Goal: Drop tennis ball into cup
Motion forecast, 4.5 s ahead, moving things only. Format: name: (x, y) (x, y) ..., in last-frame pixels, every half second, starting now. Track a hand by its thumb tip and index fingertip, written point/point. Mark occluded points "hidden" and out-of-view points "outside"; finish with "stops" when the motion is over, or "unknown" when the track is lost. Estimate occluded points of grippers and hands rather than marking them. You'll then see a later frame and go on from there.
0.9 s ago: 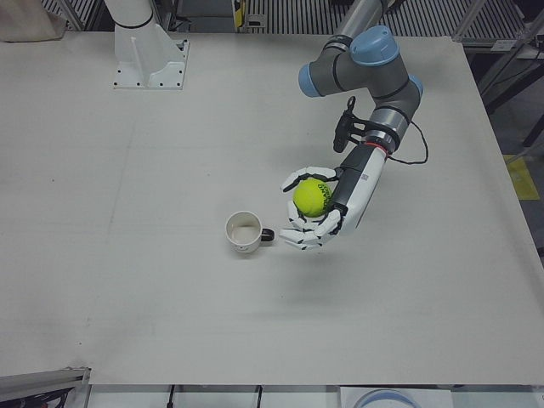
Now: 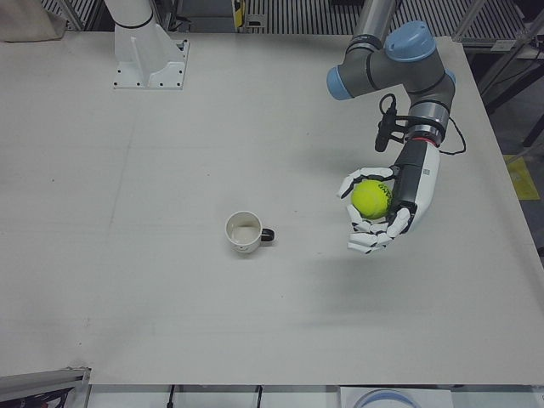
yellow tennis ball: (371, 199) (320, 206) (270, 211) (243, 214) (243, 219) (242, 221) (243, 217) (244, 214) stops
white mug with black handle: (246, 232) (246, 232) (246, 232) (246, 232) (246, 232) (246, 230) (244, 224) (243, 218) (241, 213) (241, 213)
five-fingered robot hand: (339, 196)/(350, 237) (290, 186)/(290, 243) (243, 181)/(233, 245) (222, 185)/(206, 245) (223, 190)/(207, 248) (226, 194)/(210, 253) (229, 193)/(216, 259) (232, 192)/(221, 266) (251, 194)/(247, 274) (301, 200)/(312, 286)

